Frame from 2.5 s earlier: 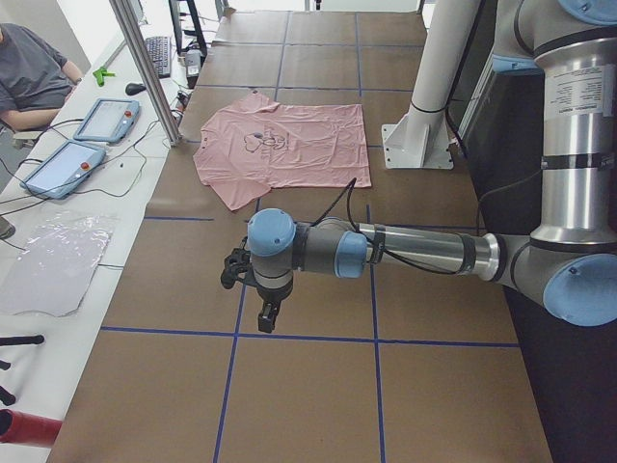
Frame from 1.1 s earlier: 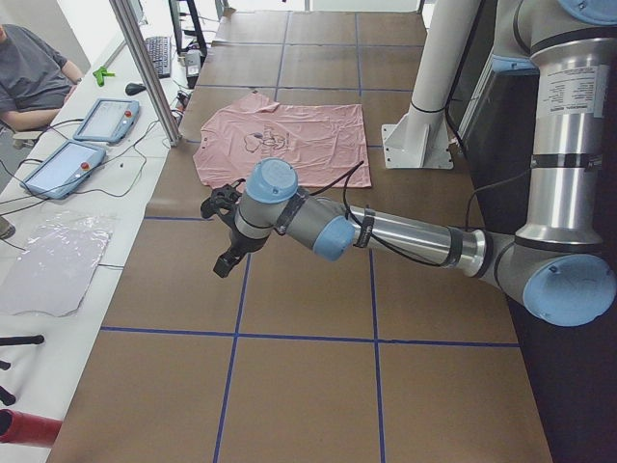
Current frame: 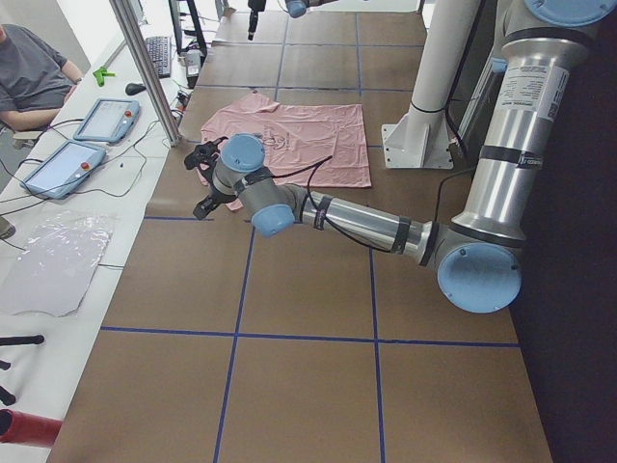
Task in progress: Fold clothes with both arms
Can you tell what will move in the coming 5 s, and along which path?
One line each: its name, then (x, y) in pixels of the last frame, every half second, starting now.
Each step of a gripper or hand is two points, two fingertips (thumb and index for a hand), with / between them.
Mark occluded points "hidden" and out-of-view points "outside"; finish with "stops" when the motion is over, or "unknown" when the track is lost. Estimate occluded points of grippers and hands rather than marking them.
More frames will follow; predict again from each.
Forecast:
robot's left gripper: (204, 214)/(228, 195) (206, 212)/(230, 193) (206, 212)/(230, 193) (206, 212)/(230, 193) (206, 212)/(230, 193) (207, 213)/(231, 194) (207, 214)/(231, 195) (207, 214)/(231, 195) (207, 215)/(231, 196) (212, 212)/(233, 192) (226, 195)/(236, 175)
robot's right gripper: (251, 42)/(252, 35) (249, 75)/(252, 68) (251, 90)/(254, 84) (253, 94)/(256, 88) (254, 95)/(256, 89) (255, 94)/(255, 93) (249, 91)/(249, 91) (246, 103)/(246, 102) (246, 115)/(248, 109) (240, 106)/(244, 94) (239, 72)/(239, 62)

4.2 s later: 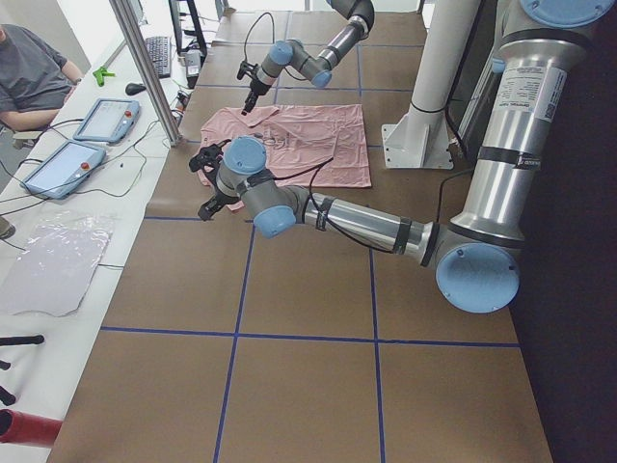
robot's left gripper: (208, 215)/(232, 196) (219, 202)/(236, 182) (225, 195)/(231, 178) (224, 207)/(228, 193) (228, 213)/(231, 201) (230, 210)/(232, 204) (232, 197)/(232, 197) (234, 165)/(234, 165) (241, 154)/(241, 152) (244, 150)/(248, 137) (260, 144)/(266, 126)
robot's right gripper: (244, 115)/(247, 105) (237, 92)/(239, 81) (245, 59)/(243, 50) (251, 53)/(249, 46) (251, 53)/(249, 45) (251, 53)/(249, 45) (251, 53)/(249, 45) (251, 53)/(249, 45) (251, 53)/(249, 45) (251, 55)/(250, 48) (272, 66)/(273, 60)

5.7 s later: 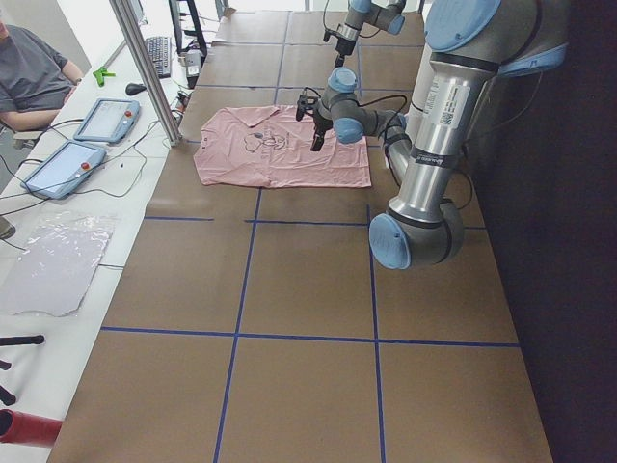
robot's left gripper: (313, 151)/(316, 131) (342, 167)/(342, 153) (357, 182)/(356, 169) (365, 187)/(363, 177) (366, 188)/(365, 180) (368, 188)/(367, 181) (367, 185)/(367, 184) (367, 184)/(367, 183) (365, 183)/(365, 183) stops
robot's right gripper: (333, 83)/(334, 77) (346, 93)/(347, 87) (347, 95)/(349, 89) (348, 98)/(349, 91) (349, 98)/(350, 91) (350, 99)/(351, 92) (350, 99)/(351, 92) (351, 100)/(353, 93) (355, 104)/(356, 99) stops

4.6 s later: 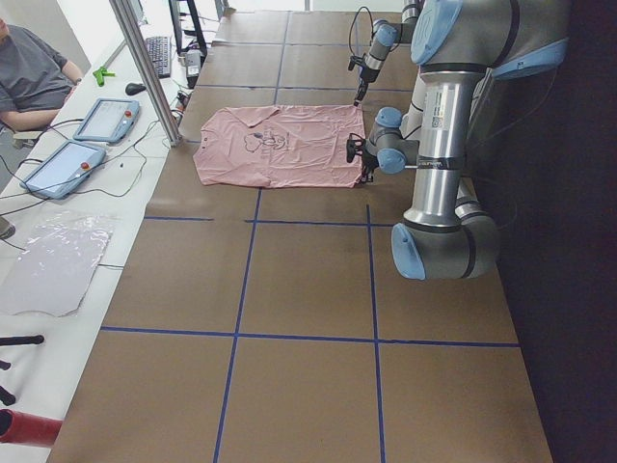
pink t-shirt: (281, 147) (281, 147) (281, 147) (281, 146) (281, 144) (284, 138) (282, 141) (278, 143) (273, 145) stops
robot's left gripper: (362, 183)/(362, 182) (360, 183)/(360, 182) (359, 182)/(359, 182) (359, 182)/(359, 181) (358, 169)/(358, 168) (357, 126)/(357, 126) (346, 117)/(346, 117) (298, 133)/(298, 132) (262, 142)/(262, 141) (235, 160)/(235, 160) (220, 173)/(225, 165)
robot's right gripper: (356, 106)/(357, 102) (356, 108)/(357, 103) (357, 108)/(357, 105) (358, 107)/(358, 107) (358, 100)/(358, 100) (365, 68)/(365, 68) (362, 58)/(362, 58) (330, 64)/(330, 64) (292, 77)/(292, 76) (261, 91)/(261, 91) (246, 97)/(249, 90)

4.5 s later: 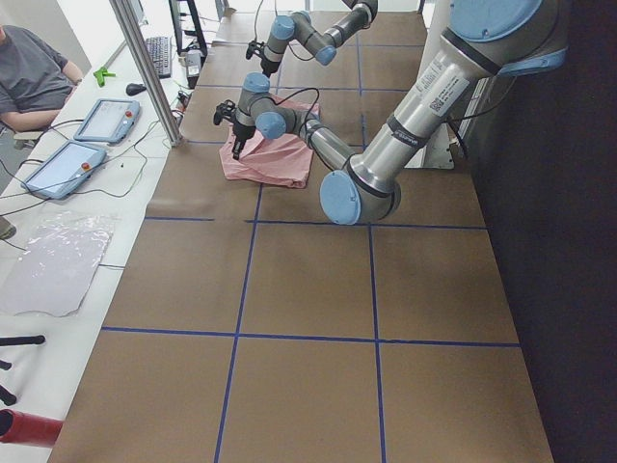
pink t-shirt: (269, 144) (268, 145) (267, 146) (267, 146) (266, 146) (266, 146) (265, 146) (259, 158) (253, 165) (247, 168) (242, 172)
human hand: outside outside outside outside outside outside (23, 34)/(15, 37) (29, 23)/(24, 17) (34, 20)/(29, 10) (38, 21)/(32, 11) (41, 21)/(35, 11)
robot's left gripper: (235, 160)/(235, 160) (220, 173)/(225, 165) (231, 170)/(242, 155) (278, 179)/(285, 162) (295, 187)/(299, 174) (298, 184)/(300, 179) (293, 183)/(293, 183) (247, 199)/(247, 199) (203, 204)/(203, 204) (188, 210)/(195, 203) (187, 209)/(203, 194)
robot's right gripper: (260, 91)/(261, 91) (246, 97)/(248, 90) (249, 95)/(252, 83) (253, 91)/(256, 79) (253, 91)/(256, 79) (253, 91)/(256, 79) (253, 91)/(256, 79) (253, 91)/(256, 79) (253, 91)/(256, 79) (253, 97)/(258, 86) (265, 121)/(271, 113)

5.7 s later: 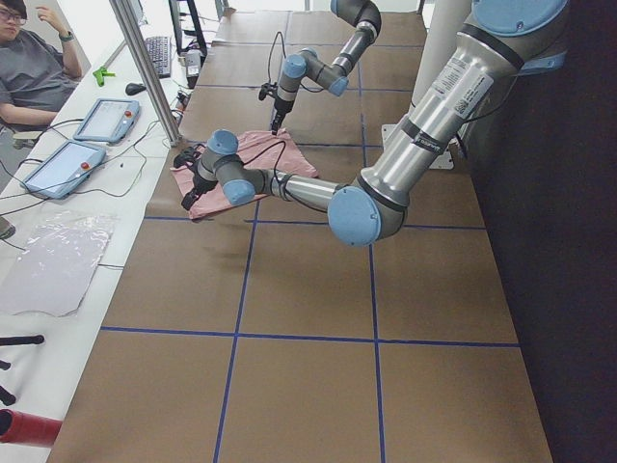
pink t-shirt: (242, 172) (242, 172) (246, 168) (250, 165) (257, 161) (274, 154) (291, 148) stops
human hand: (40, 17)/(38, 9) (23, 24)/(17, 19) (20, 25)/(13, 22) (18, 25)/(11, 24) stops
robot's left gripper: (188, 208)/(204, 193) (188, 209)/(204, 194) (188, 209)/(204, 194) (188, 207)/(204, 192) (197, 196)/(211, 180) (234, 176)/(244, 157) (306, 165)/(310, 145) (344, 173)/(343, 158) (347, 175)/(347, 167) (353, 176)/(352, 169) (357, 173)/(356, 170)
robot's right gripper: (275, 135)/(279, 128) (277, 136)/(280, 130) (279, 135)/(279, 134) (278, 133)/(279, 133) (295, 119)/(295, 119) (328, 116)/(328, 116) (337, 117)/(337, 116) stops

